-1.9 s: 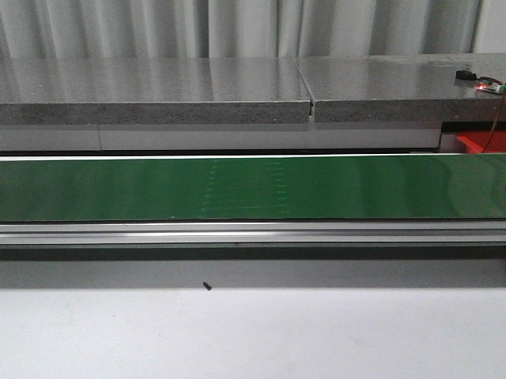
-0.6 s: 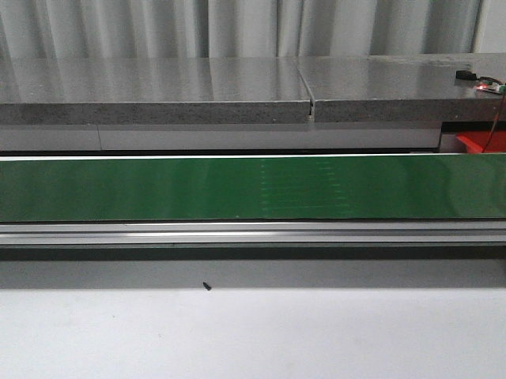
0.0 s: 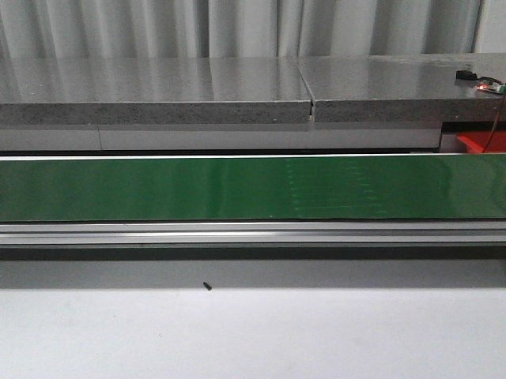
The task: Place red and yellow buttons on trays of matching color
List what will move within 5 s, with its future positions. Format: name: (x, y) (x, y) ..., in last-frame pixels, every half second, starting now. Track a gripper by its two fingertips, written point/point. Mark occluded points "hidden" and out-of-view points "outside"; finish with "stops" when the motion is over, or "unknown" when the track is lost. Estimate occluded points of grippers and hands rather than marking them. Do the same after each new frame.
yellow push button: hidden hidden hidden hidden (7, 170) (21, 162) (43, 161) (69, 161) (95, 161) (121, 160) (143, 160)

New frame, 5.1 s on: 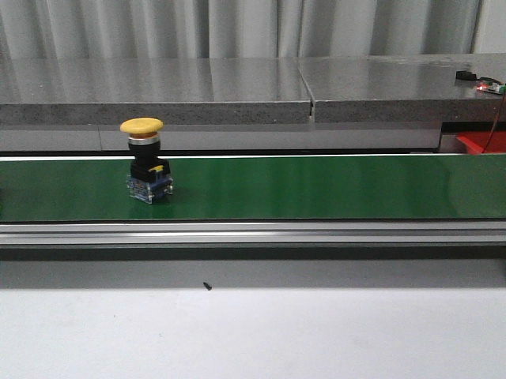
yellow push button: (147, 160) (172, 160) (196, 160) (222, 159) (249, 159) (276, 159) (304, 159) (340, 133) (376, 106) hidden hidden
red push button: hidden (4, 172) (13, 160) (36, 159) (62, 159) (89, 158) (115, 158) (140, 158) (164, 158) (189, 158) (213, 157)
robot's right gripper: outside outside outside outside (453, 29)/(497, 29) (351, 60)/(401, 57) (326, 132)/(369, 125) (321, 137)/(348, 132) (376, 79)/(407, 77) outside outside

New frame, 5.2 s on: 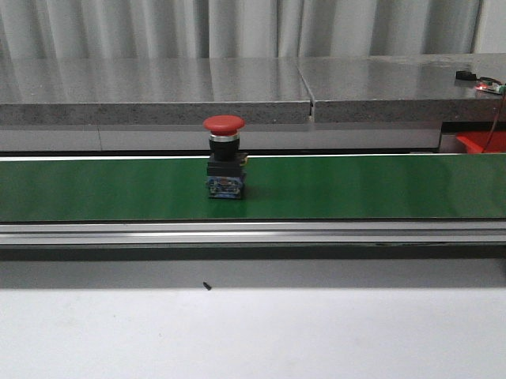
red push button: (225, 157) (251, 157) (276, 156) (301, 156) (327, 156) (354, 155) (380, 155) (400, 154) (432, 145) (500, 126) hidden
robot's right gripper: outside outside outside outside outside outside (423, 132)/(461, 132) (400, 145)/(429, 145) (408, 133)/(434, 134) outside outside

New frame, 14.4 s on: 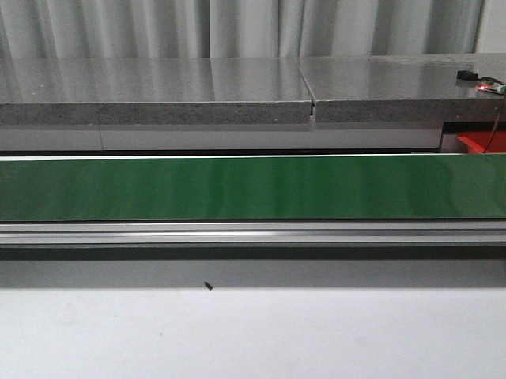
red push button: hidden hidden hidden hidden hidden hidden hidden hidden (2, 177) (10, 173) (24, 167)

